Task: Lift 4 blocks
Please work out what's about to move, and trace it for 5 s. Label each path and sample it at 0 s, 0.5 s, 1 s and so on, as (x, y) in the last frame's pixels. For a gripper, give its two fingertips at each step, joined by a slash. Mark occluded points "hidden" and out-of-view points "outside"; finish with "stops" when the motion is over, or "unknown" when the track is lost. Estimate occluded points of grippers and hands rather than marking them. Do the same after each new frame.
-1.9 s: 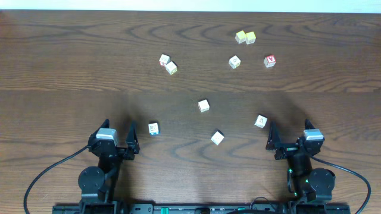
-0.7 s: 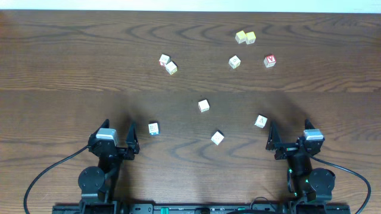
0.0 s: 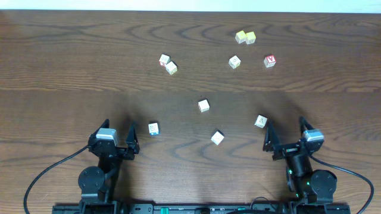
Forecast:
robot's left gripper: (110, 119)/(133, 122) (110, 119)/(133, 121) (112, 118)/(135, 122) (129, 106)/(153, 117) (130, 101)/(155, 111) (127, 95)/(152, 98) (123, 120)/(147, 112) (138, 128)/(164, 123) (144, 127)/(169, 123) (150, 127)/(167, 125) (155, 127)/(164, 126)
robot's right gripper: (267, 123)/(297, 118) (270, 124)/(302, 111) (272, 119)/(304, 107) (247, 88)/(266, 78) (236, 65)/(263, 63) (235, 75)/(260, 75) (215, 114)/(243, 113) (221, 112)/(252, 111) (224, 104)/(256, 103) (224, 101)/(256, 100) (224, 101)/(256, 100)

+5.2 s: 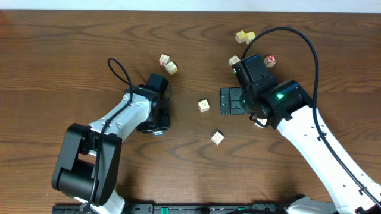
white block with blue side: (158, 129) (172, 128) (185, 130) stops
robot's left gripper: (157, 127)/(165, 126) (175, 125)/(182, 125) (183, 127)/(193, 128) (182, 120)/(196, 122) (147, 118)/(162, 116) (120, 120)/(139, 112) stops
robot's right gripper: (224, 101)/(256, 100) (225, 100)/(257, 99) (240, 98)/(272, 101) (240, 102)/(272, 105) (232, 118)/(260, 119) (220, 138)/(243, 130) (210, 143)/(226, 131) (214, 141)/(221, 136) (219, 132)/(225, 130) (229, 120)/(236, 120) (226, 119)/(233, 119)

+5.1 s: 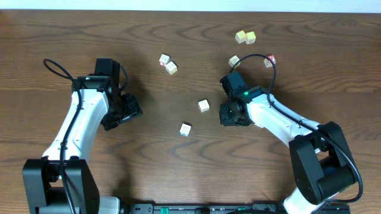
white wooden block: (261, 121) (261, 121) (261, 121) (261, 121) (261, 121) (261, 121) (261, 121) (261, 121) (256, 118) (251, 119) (249, 120)
robot's right gripper: (226, 120)/(233, 120) (231, 118)/(237, 118) (230, 117)/(238, 118) (231, 114)/(246, 114) (254, 112)/(278, 116) (255, 119)/(267, 122) (255, 123)/(266, 126) (257, 119)/(265, 121) (253, 115)/(259, 116) (243, 119)/(250, 119) (246, 118)/(252, 118)

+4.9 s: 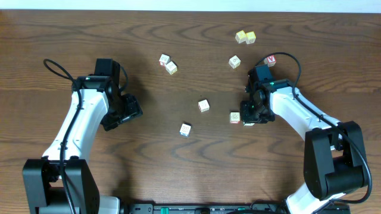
white wooden block: (204, 106) (204, 106) (204, 106) (204, 106) (204, 106) (204, 106) (204, 106) hidden hidden hidden (218, 117)
robot's right gripper: (246, 119)/(252, 119) (245, 117)/(251, 117) (245, 117)/(251, 118) (244, 118)/(252, 118) (242, 118)/(254, 119) (241, 94)/(258, 94) (197, 102)/(213, 96) (199, 106)/(209, 101) (201, 109)/(208, 106) (208, 117)/(215, 116) (216, 118)/(223, 118)

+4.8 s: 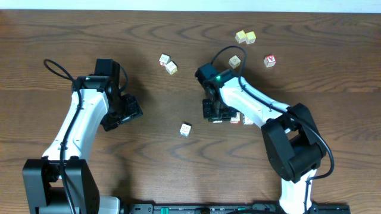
robot's left gripper: (121, 121)/(140, 113) (121, 121)/(140, 113) (121, 121)/(140, 113) (121, 122)/(140, 114) (121, 122)/(140, 114) (119, 122)/(141, 113) (140, 121)/(161, 116) (172, 116)/(194, 121) (179, 122)/(196, 133) (180, 117)/(198, 130) (178, 122)/(198, 133)
robot's right gripper: (215, 119)/(221, 119) (218, 119)/(226, 119) (217, 118)/(227, 119) (218, 119)/(226, 119) (217, 119)/(228, 119) (216, 110)/(229, 110) (238, 89)/(266, 93) (276, 84)/(303, 95) (282, 84)/(309, 96) (280, 83)/(308, 94) (279, 84)/(307, 95)

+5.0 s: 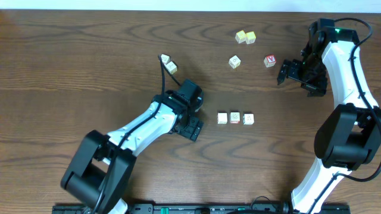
white block with blue side: hidden hidden (189, 127) (189, 129) hidden (189, 129) (187, 130) (185, 131) (183, 132) (183, 131) (185, 128)
robot's left gripper: (178, 122)/(198, 133) (180, 127)/(193, 131) (190, 120)/(197, 120) (181, 123)/(197, 122) (188, 129)/(203, 132) (185, 125)/(199, 125) (184, 125)/(198, 126) (182, 136)/(196, 132) (179, 131)/(191, 126) (180, 129)/(187, 125) (184, 122)/(193, 123)

